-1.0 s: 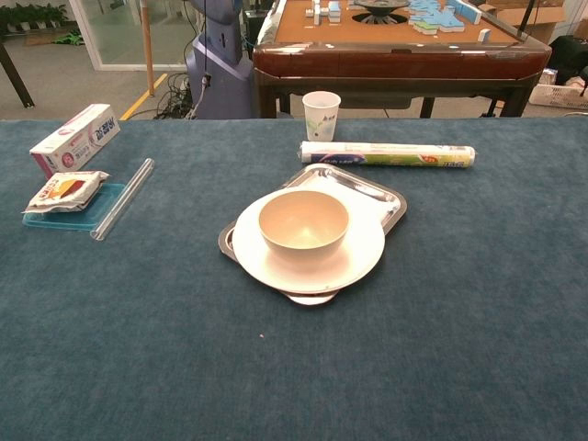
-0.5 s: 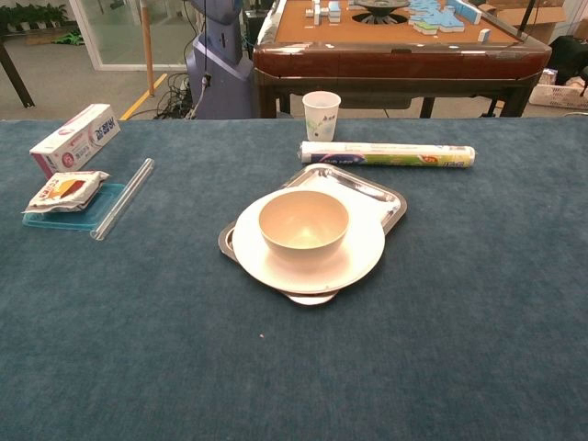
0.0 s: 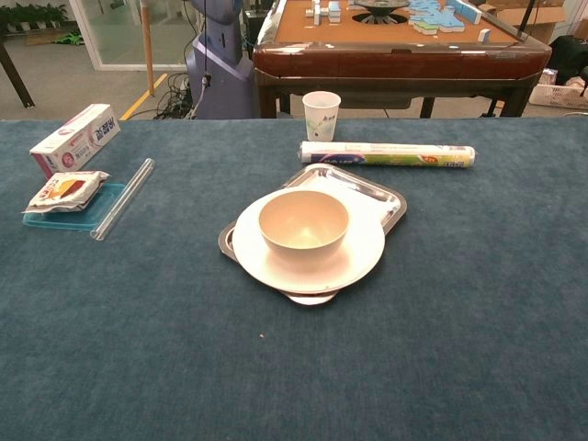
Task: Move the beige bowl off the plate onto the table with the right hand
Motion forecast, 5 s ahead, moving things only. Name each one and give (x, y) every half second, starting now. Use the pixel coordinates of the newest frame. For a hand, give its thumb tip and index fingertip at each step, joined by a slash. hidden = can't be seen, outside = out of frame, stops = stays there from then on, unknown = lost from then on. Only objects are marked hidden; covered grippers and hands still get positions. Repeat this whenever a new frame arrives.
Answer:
right robot hand: outside outside (481, 197)/(428, 118) (415, 212)/(363, 137) (381, 225)/(329, 155) (343, 236)/(294, 169) (319, 245)/(272, 179) (303, 256)/(259, 193) (302, 259)/(258, 197) (300, 260)/(258, 199) (296, 255)/(256, 196)

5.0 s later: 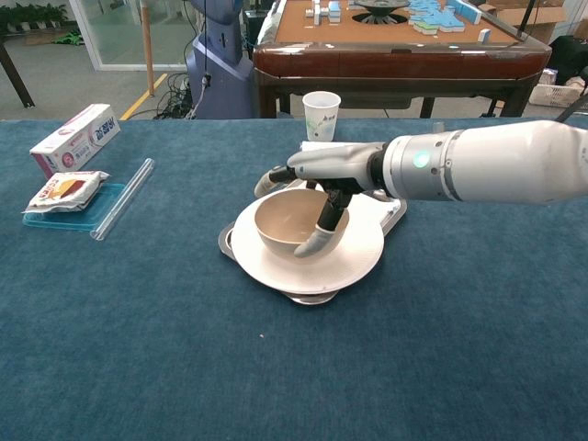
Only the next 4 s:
beige bowl: (301, 225) (304, 201) (384, 197) (468, 230) (484, 258) (490, 274) (496, 282) stops
right robot hand: (296, 255)/(256, 196) (300, 233)/(256, 170) (385, 235)/(327, 159) (472, 273)/(403, 189) (489, 300)/(420, 215) (498, 316)/(423, 227) (531, 311)/(444, 218) (578, 245)/(533, 150) outside

